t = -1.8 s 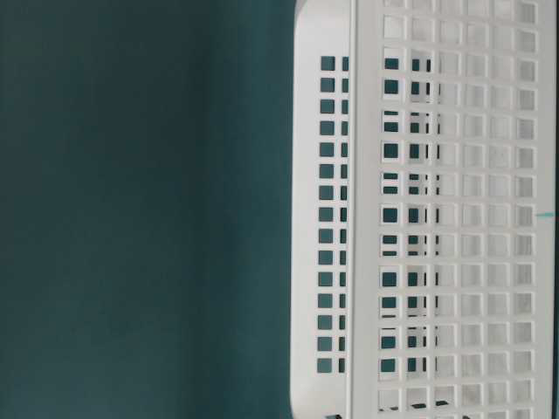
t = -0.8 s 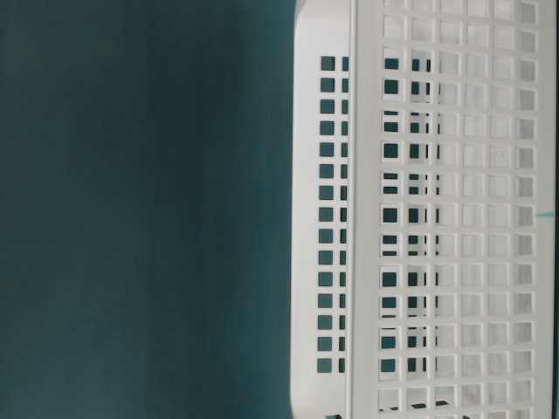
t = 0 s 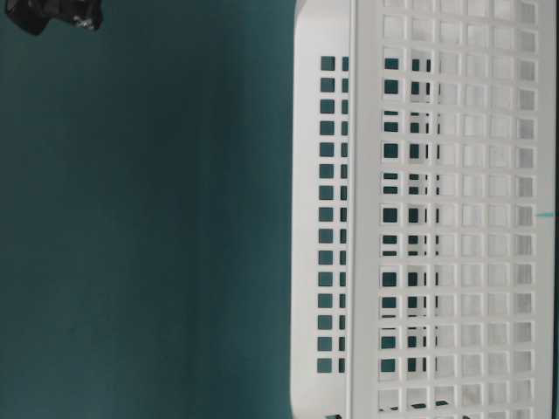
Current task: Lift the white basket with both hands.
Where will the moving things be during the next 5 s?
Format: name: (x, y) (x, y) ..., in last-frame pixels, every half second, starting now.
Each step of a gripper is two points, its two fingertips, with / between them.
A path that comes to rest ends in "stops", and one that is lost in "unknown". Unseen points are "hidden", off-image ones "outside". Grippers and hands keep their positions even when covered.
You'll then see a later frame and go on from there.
white plastic basket: (425, 212) (425, 212) (425, 212) (425, 212) (425, 212) (425, 212) (425, 212) (381, 206) (243, 202) (65, 201) (4, 199)
left gripper: outside outside (278, 409)/(276, 403) (354, 391)/(351, 386) (406, 376)/(403, 371) (422, 399)/(418, 390) (431, 417)/(424, 406) (382, 417)/(371, 401) outside outside outside
right gripper: outside outside (294, 17)/(293, 21) (353, 19)/(351, 24) (409, 29)/(407, 34) (420, 23)/(416, 30) (428, 4)/(423, 12) (380, 0)/(372, 5) outside outside outside

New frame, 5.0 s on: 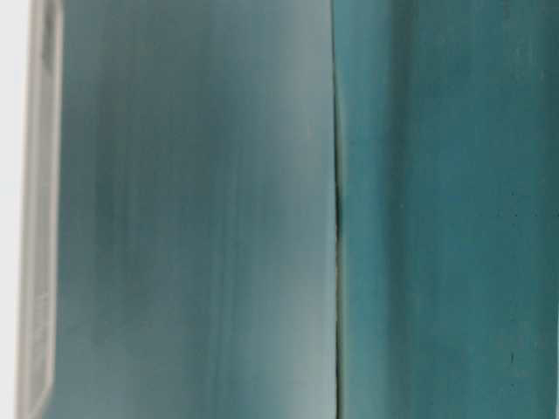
white plastic basket: (4, 199) hidden hidden hidden (20, 197) (205, 199) (349, 205) (406, 207) (415, 209) stops
left gripper: outside outside outside outside outside (231, 417)/(216, 398) (346, 417)/(334, 404) (414, 417)/(399, 403) (424, 417)/(409, 404) stops
right gripper: outside outside outside outside outside outside (352, 0)/(339, 0) (419, 0)/(407, 0) (431, 0)/(419, 2) (432, 0)/(421, 6) (432, 0)/(421, 12)

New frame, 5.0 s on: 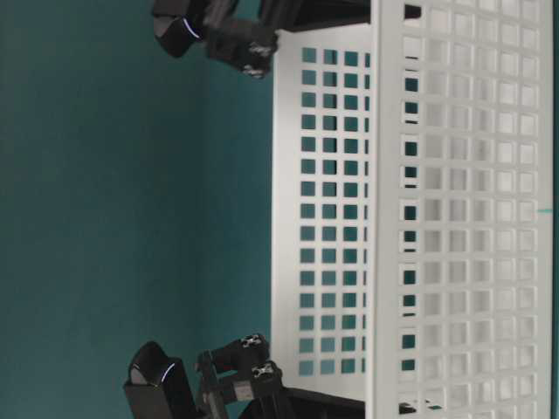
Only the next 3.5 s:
left gripper: (426, 417)/(412, 405) (431, 390)/(424, 384) (399, 393)/(393, 387) (266, 408)/(263, 401) outside outside outside outside
right gripper: (432, 0)/(421, 12) (427, 45)/(421, 50) (376, 44)/(372, 49) (265, 31)/(263, 35) outside outside outside outside

